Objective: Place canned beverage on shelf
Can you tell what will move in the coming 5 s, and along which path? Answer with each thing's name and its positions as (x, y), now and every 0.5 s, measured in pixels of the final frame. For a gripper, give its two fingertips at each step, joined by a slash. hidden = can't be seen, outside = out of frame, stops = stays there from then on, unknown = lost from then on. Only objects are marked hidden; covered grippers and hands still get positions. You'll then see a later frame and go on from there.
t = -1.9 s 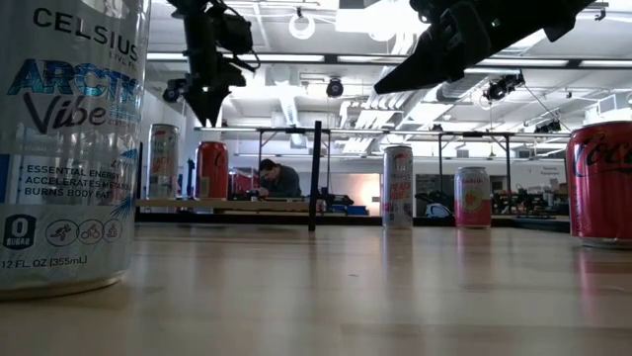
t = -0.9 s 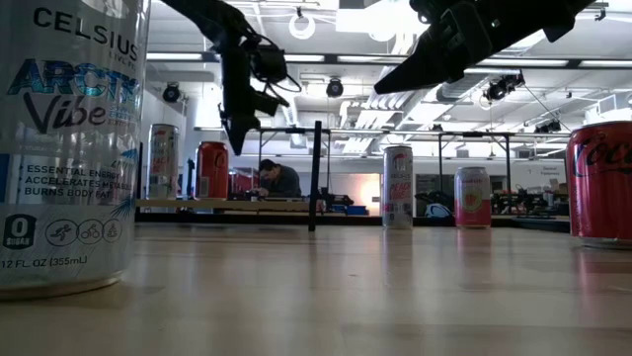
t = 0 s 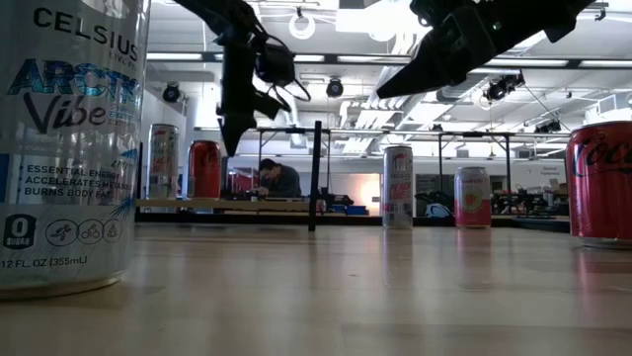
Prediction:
robot's left gripper: (230, 155)/(230, 155) (206, 124)/(206, 124) (209, 138)/(209, 138) (212, 142)/(212, 142) (212, 142)/(212, 142) (212, 142)/(212, 142) (214, 147)/(214, 147) (215, 145)/(215, 145) (214, 122)/(214, 122) (221, 129)/(221, 129) (219, 141)/(219, 141)

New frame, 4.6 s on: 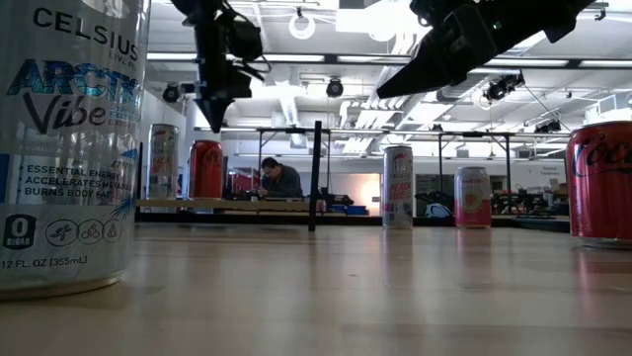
red Coca-Cola can: (205, 170) (206, 170) (208, 170) (212, 170) (232, 170) (233, 170) (233, 170) (226, 171) (217, 171) (211, 171) (210, 171)
robot's left gripper: (217, 133)/(217, 133) (219, 141)/(219, 141) (217, 143)/(217, 143) (222, 143)/(222, 143) (227, 141)/(227, 141) (230, 129)/(230, 129) (256, 142)/(256, 142) (252, 158)/(252, 158) (240, 157)/(240, 157) (237, 148)/(237, 148) (235, 159)/(235, 159)

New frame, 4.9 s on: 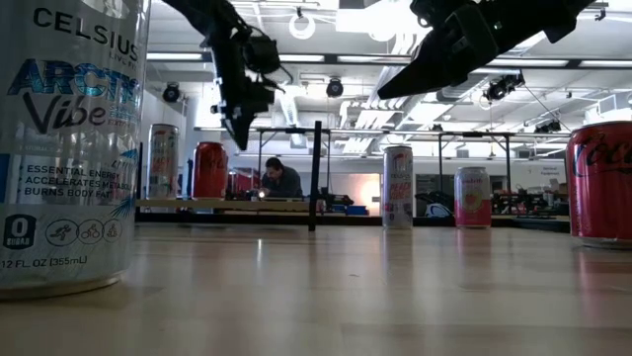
robot's left gripper: (242, 152)/(242, 152) (235, 163)/(235, 163) (228, 162)/(228, 162) (232, 159)/(232, 159) (253, 103)/(253, 103) (243, 81)/(243, 81) (241, 90)/(241, 90) stops
robot's right gripper: (377, 95)/(377, 95) (377, 95)/(377, 95) (377, 95)/(377, 95) (378, 96)/(378, 96) (381, 100)/(381, 100) (424, 101)/(424, 101) (449, 103)/(459, 104) (452, 149)/(470, 149) (453, 169)/(468, 168) (453, 169)/(469, 169) (458, 171)/(472, 172)

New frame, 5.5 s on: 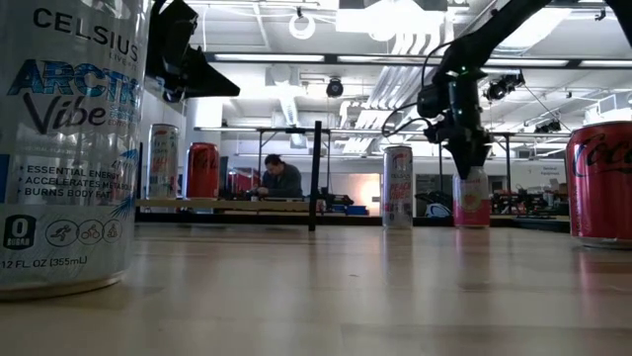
pink and white Spindrift can: (471, 198) (480, 185) (455, 156) (381, 105) (323, 96) (288, 150) (274, 181) stops
robot's left gripper: (240, 91)/(240, 91) (240, 90)/(240, 90) (234, 85)/(234, 85) (227, 75)/(227, 75) (204, 76)/(204, 76) (195, 66)/(195, 66) (195, 66)/(195, 66) (195, 66)/(195, 66) (195, 66)/(195, 66) (204, 77)/(204, 77) (228, 91)/(228, 91)
robot's right gripper: (461, 182)/(472, 182) (466, 177)/(475, 179) (472, 129)/(479, 134) (422, 56)/(426, 76) (315, 67)/(322, 87) (294, 118)/(302, 131) (273, 149)/(282, 158) (261, 145)/(272, 153) (269, 110)/(274, 113) (251, 109)/(251, 109) (325, 84)/(325, 84)

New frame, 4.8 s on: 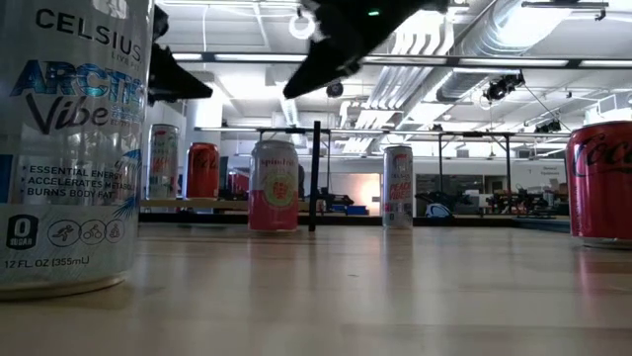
pink and white Spindrift can: (274, 186) (274, 186) (274, 186) (274, 186) (274, 186) (269, 179) (258, 160) (248, 153) (242, 162) (238, 167) (234, 168)
robot's left gripper: (214, 93)/(214, 93) (252, 89)/(257, 83) (265, 116)/(289, 102) (269, 146)/(292, 137) (268, 154)/(291, 148) (270, 155)/(285, 151) (259, 131)/(268, 126) (250, 121)/(256, 119) (242, 138)/(247, 137) (237, 141)/(245, 141) (236, 137)/(245, 138)
robot's right gripper: (284, 96)/(284, 96) (368, 75)/(368, 75) (377, 70)/(377, 70) stops

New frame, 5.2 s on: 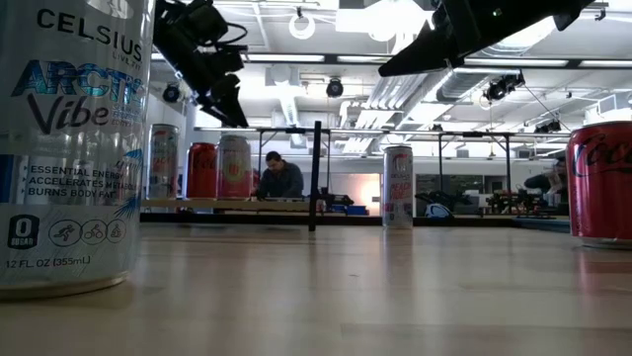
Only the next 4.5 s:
robot's left gripper: (238, 126)/(247, 127) (240, 104)/(247, 104) (225, 150)/(226, 150) (229, 148)/(229, 148) (241, 165)/(241, 165) (241, 174)/(241, 174) (226, 174)/(226, 174) (218, 172)/(218, 172) (227, 175)/(227, 175) (248, 145)/(248, 145)

